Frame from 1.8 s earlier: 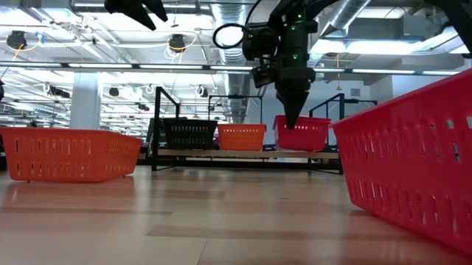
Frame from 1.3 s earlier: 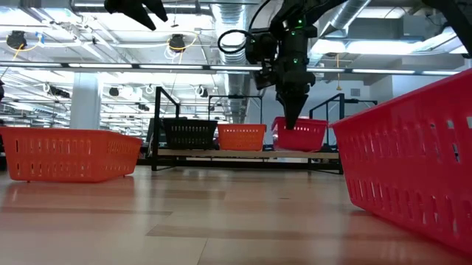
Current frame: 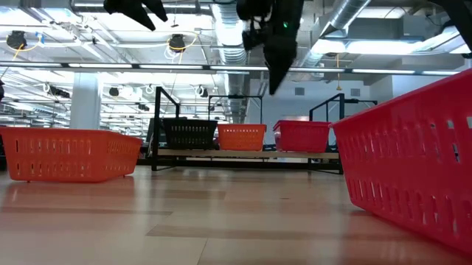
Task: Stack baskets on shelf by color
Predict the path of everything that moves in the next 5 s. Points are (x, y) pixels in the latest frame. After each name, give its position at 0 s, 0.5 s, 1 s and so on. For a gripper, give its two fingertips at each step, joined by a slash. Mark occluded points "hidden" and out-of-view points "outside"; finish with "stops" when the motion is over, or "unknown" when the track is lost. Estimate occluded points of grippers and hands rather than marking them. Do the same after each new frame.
right gripper: (271, 95)/(273, 93) (256, 100)/(258, 99) (241, 106)/(243, 105) (235, 109)/(237, 108) (232, 111)/(234, 110) (236, 118)/(238, 117) (242, 126)/(244, 126) (226, 117)/(229, 116) (205, 105)/(207, 104) (182, 119)/(184, 119) (177, 116)/(179, 116)

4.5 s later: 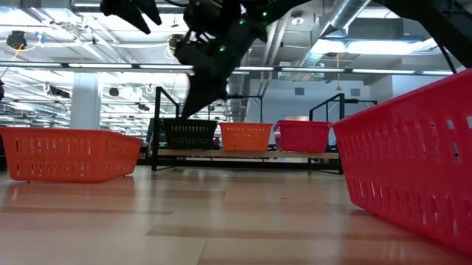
right gripper: (182, 119)/(184, 119) (177, 116)/(179, 116) (173, 113)/(176, 113) (182, 132)/(184, 132) (179, 128)/(181, 127) (176, 124)/(178, 123) (227, 74)/(231, 73) (281, 28)/(285, 26) outside outside (370, 72)/(373, 68)

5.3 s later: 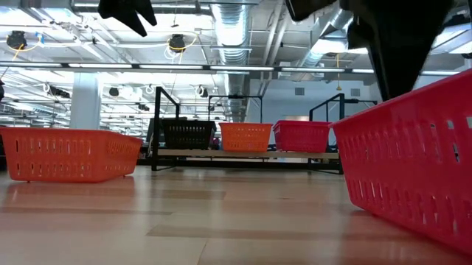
red plastic basket: (428, 160) (434, 160) (431, 161) (321, 108) (262, 54) (266, 48) (283, 78) (299, 107) (296, 107) (306, 111) (313, 118)
right gripper: (395, 118)/(388, 110) (383, 144)/(371, 138) (386, 150)/(379, 147) (308, 92)/(307, 89) (267, 47)/(270, 45) (272, 46)/(275, 44) (281, 73)/(284, 71) (290, 99)/(292, 97) (290, 98)/(292, 96) (296, 104)/(298, 102) (298, 109)/(301, 108)

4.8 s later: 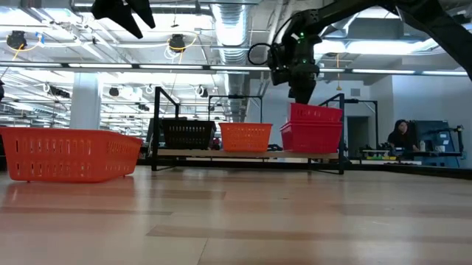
red plastic basket: (315, 118) (309, 118) (308, 119) (308, 120) (308, 124) (308, 132) (308, 132) (308, 132) (309, 129) (308, 129) (306, 132)
right gripper: (300, 111)/(302, 110) (296, 107)/(299, 105) (296, 105)/(299, 104) (296, 104)/(299, 103) (296, 106)/(298, 105) (296, 114)/(298, 113) (300, 109)/(302, 109) (289, 111)/(292, 111) (284, 119)/(287, 118) (286, 129)/(289, 127) (286, 129)/(289, 127)

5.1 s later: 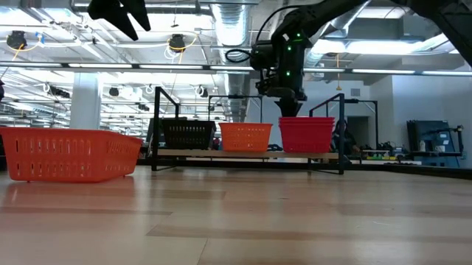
orange plastic basket: (71, 154) (71, 154) (71, 154) (71, 154) (71, 154) (71, 154) (71, 154) (71, 154) (71, 154) (74, 153) (129, 101)
left gripper: (136, 40)/(149, 31) (136, 40)/(149, 31) (135, 41)/(147, 32) (99, 54)/(122, 52) (86, 65)/(106, 66) (96, 71)/(104, 76) (68, 68)/(90, 86) (65, 86)/(92, 100) (58, 146)/(89, 144) (78, 156)/(88, 152) (133, 95)/(141, 92)
right gripper: (286, 129)/(289, 127) (277, 130)/(280, 128) (282, 116)/(285, 116) (295, 51)/(298, 51) (299, 28)/(302, 28) (291, 39)/(294, 39) (291, 18)/(294, 19) outside outside outside outside

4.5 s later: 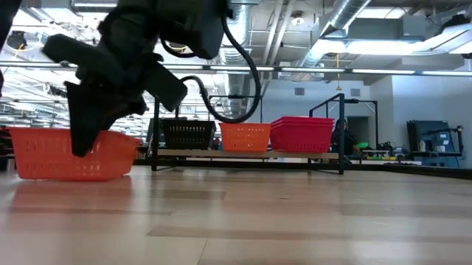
orange plastic basket: (74, 153) (129, 101) (183, 48) (217, 55) (236, 102) (236, 112) (235, 112) (236, 115) (237, 117) stops
left gripper: (78, 156)/(88, 152) (133, 95)/(141, 92) (189, 34)/(194, 33) (224, 43)/(226, 42) (245, 98)/(244, 96) (245, 109)/(244, 107) (243, 110)/(242, 107) (246, 110)/(244, 107) (244, 109)/(242, 107) (244, 104)/(240, 102) (259, 83)/(261, 80)

